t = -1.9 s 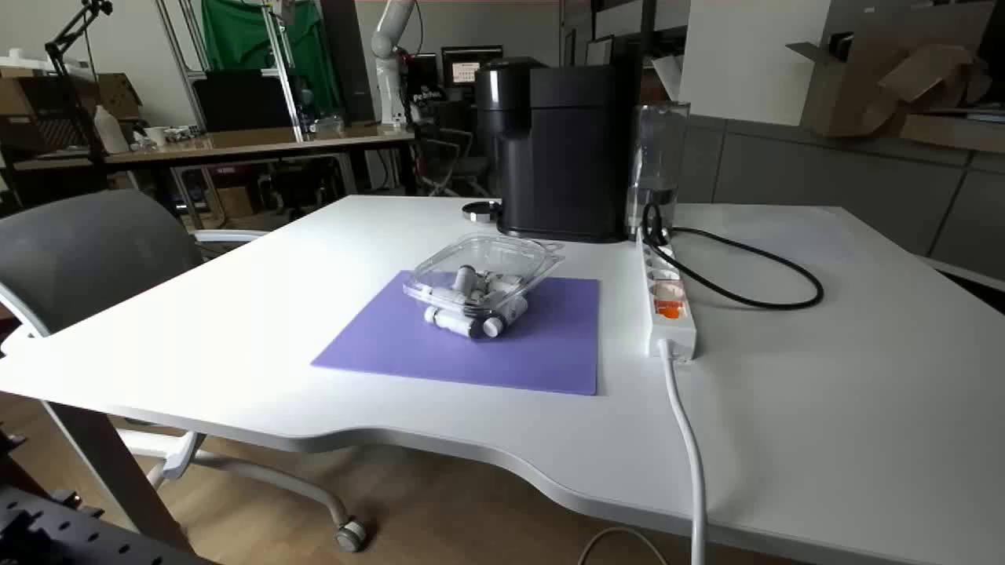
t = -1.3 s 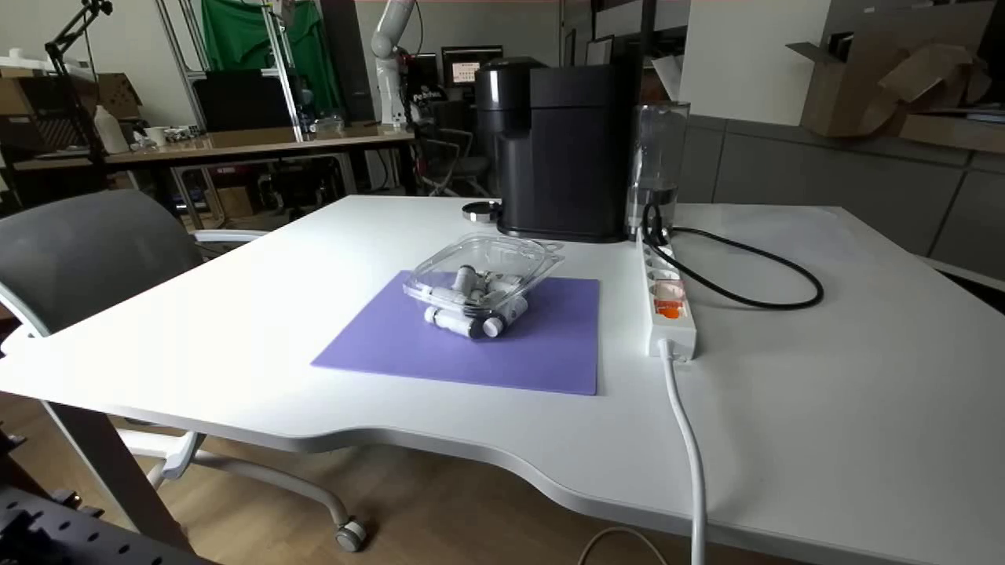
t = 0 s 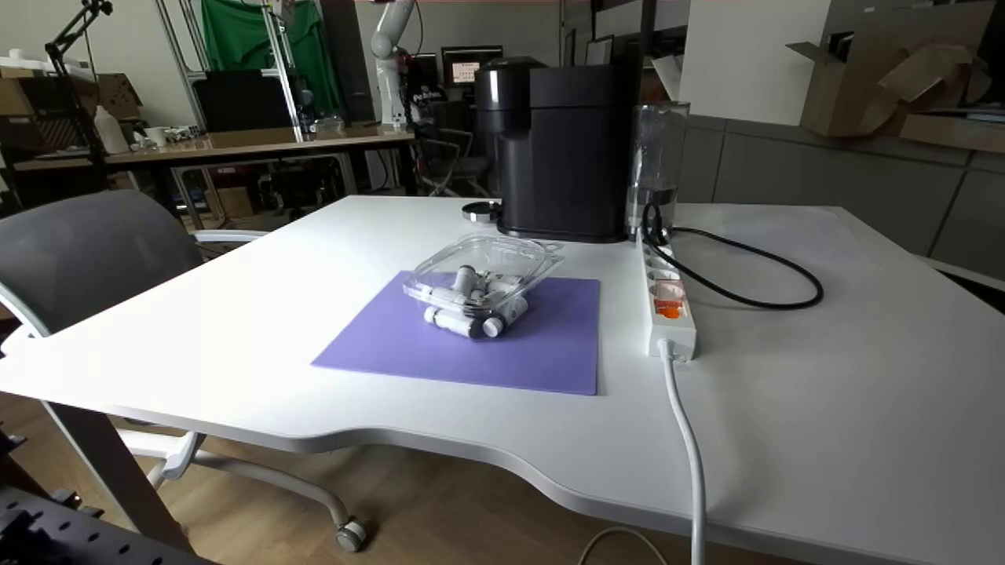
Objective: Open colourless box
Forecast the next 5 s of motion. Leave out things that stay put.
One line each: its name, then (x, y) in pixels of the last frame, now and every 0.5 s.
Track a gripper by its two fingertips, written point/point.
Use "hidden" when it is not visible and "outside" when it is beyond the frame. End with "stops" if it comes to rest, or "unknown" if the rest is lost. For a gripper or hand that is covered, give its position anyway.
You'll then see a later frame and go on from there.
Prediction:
black two-finger gripper: outside outside outside outside (499, 150)/(570, 152) (488, 171)/(559, 177) (486, 207)/(562, 217) (493, 219)/(569, 228) (501, 231)/(576, 239) (517, 245)/(587, 247) (509, 241)/(575, 244)

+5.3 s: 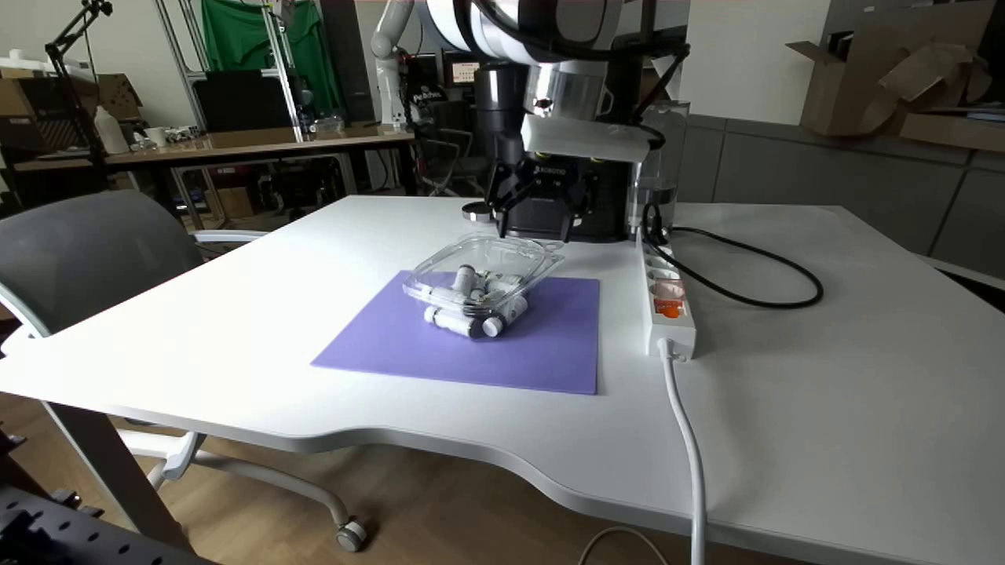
clear plastic box lid: (484, 267) (484, 267) (484, 267) (483, 266) (483, 265) (482, 264) (479, 261) (468, 250) (451, 232) (432, 216) (407, 211)
black two-finger gripper: (502, 237)/(565, 242) (485, 228)/(549, 245) (482, 226)/(548, 249) (487, 232)/(552, 252) (492, 239)/(557, 255) (497, 246)/(562, 257) (493, 241)/(555, 253) (475, 223)/(536, 240) (444, 192)/(506, 218) (405, 172)/(465, 206) (370, 172)/(434, 206)

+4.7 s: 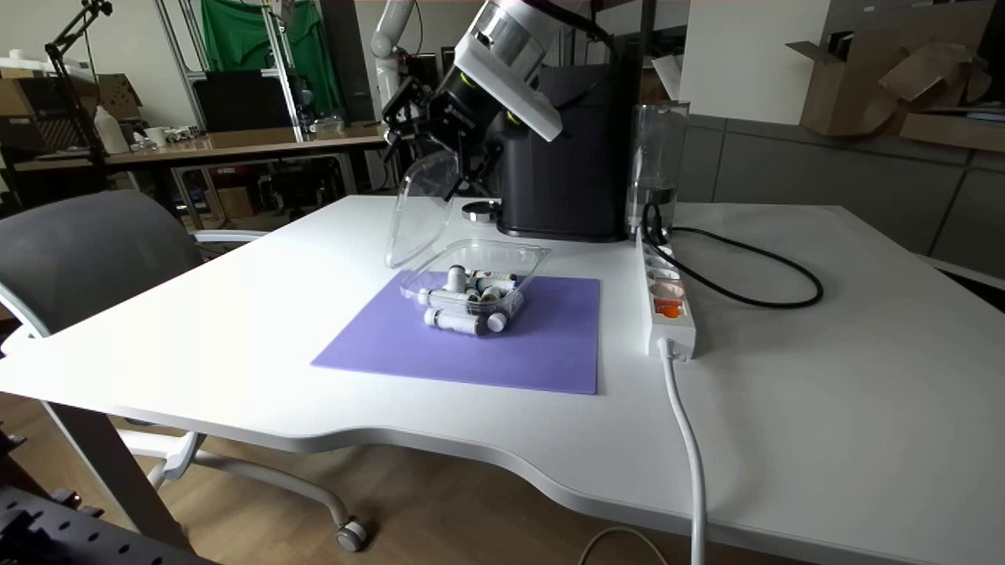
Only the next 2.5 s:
clear plastic box lid: (422, 209) (395, 213) (380, 227) (371, 239) (376, 273) (377, 276)
black two-finger gripper: (386, 163)/(446, 201) (356, 181)/(424, 211) (333, 205)/(401, 223) (325, 211)/(391, 214) (301, 194)/(374, 193) (295, 184)/(374, 179)

